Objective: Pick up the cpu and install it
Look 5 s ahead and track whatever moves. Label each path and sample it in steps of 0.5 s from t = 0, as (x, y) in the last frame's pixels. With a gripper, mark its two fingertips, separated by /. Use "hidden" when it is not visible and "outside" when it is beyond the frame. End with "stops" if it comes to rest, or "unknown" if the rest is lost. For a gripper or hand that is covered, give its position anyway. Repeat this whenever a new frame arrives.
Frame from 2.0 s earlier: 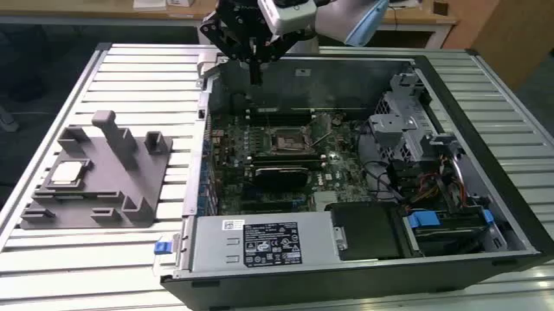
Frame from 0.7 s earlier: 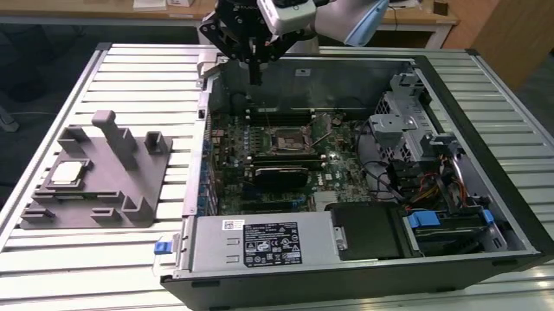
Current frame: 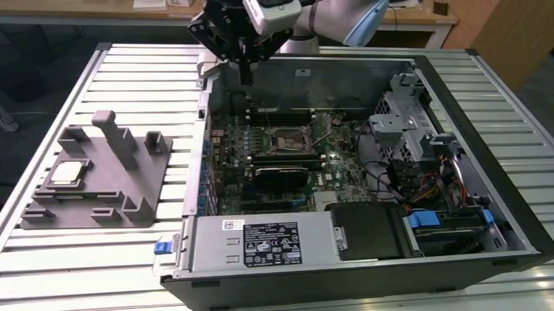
gripper: (246, 81)/(245, 81) (237, 81)/(237, 81) (227, 81)/(226, 81) (217, 81)/(216, 81) (207, 81)/(207, 81) (197, 81)/(197, 81) (187, 81)/(186, 81) (176, 82)/(175, 82) (165, 82)/(165, 82) (156, 82)/(155, 82) (146, 83)/(146, 83)

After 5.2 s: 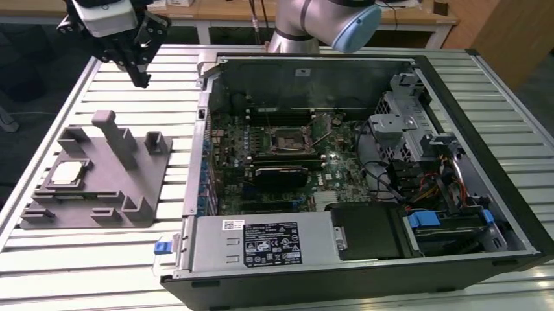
gripper: (143, 83)/(142, 83) (134, 83)/(134, 83) (127, 84)/(126, 84) (120, 85)/(119, 85) (113, 86)/(112, 86) (109, 88)/(109, 88) (103, 90)/(103, 90) (97, 92)/(96, 92) (89, 94)/(89, 94) (83, 96)/(82, 96) (76, 98)/(76, 98)

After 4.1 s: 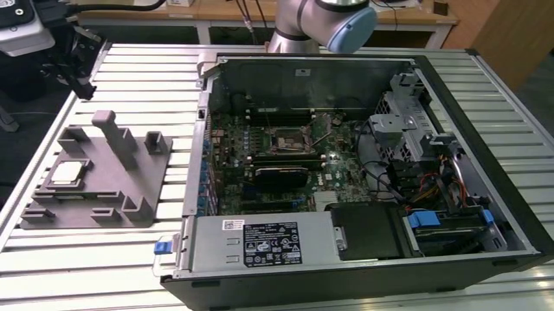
gripper: (88, 94)/(88, 94) (81, 96)/(81, 96) (75, 99)/(75, 99) (71, 102)/(71, 102) (68, 105)/(68, 105) (65, 108)/(65, 108) (62, 111)/(62, 111) (60, 115)/(60, 115) (58, 118)/(58, 118) (58, 121)/(57, 121) (58, 124)/(57, 124)

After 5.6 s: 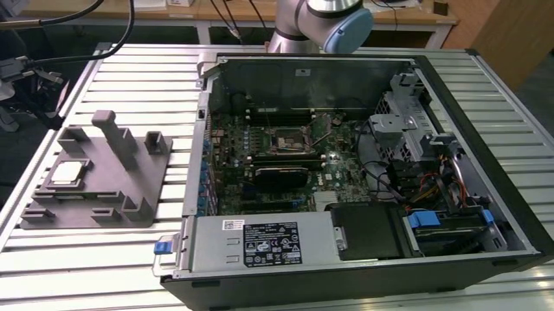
gripper: (58, 125)/(57, 125) (58, 125)/(57, 125) (57, 126)/(57, 126) (57, 128)/(56, 128) (56, 132)/(56, 132) (57, 135)/(56, 135) (57, 139)/(57, 139) (58, 143)/(58, 143) (58, 146)/(58, 146) (59, 149)/(58, 149) (61, 152)/(61, 152)

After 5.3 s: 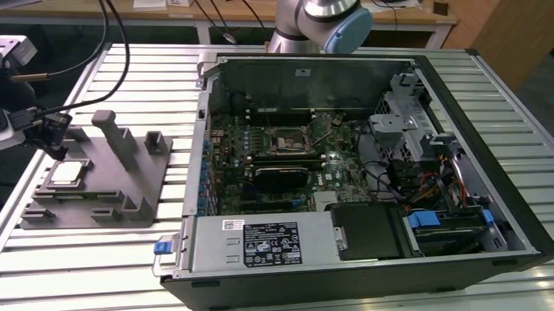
gripper: (62, 155)/(62, 155) (64, 160)/(63, 160) (65, 164)/(65, 164) (67, 166)/(66, 166) (67, 166)/(66, 166) (66, 167)/(66, 167) (65, 167)/(65, 167) (62, 168)/(62, 168) (64, 169)/(63, 169) stops

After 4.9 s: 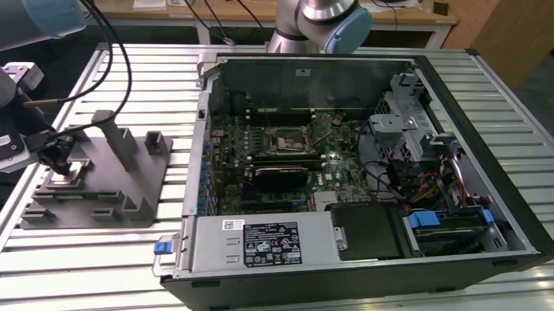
gripper: (66, 170)/(66, 170) (66, 170)/(66, 170) (66, 170)/(66, 170) (73, 170)/(59, 170) (77, 169)/(53, 169) stops

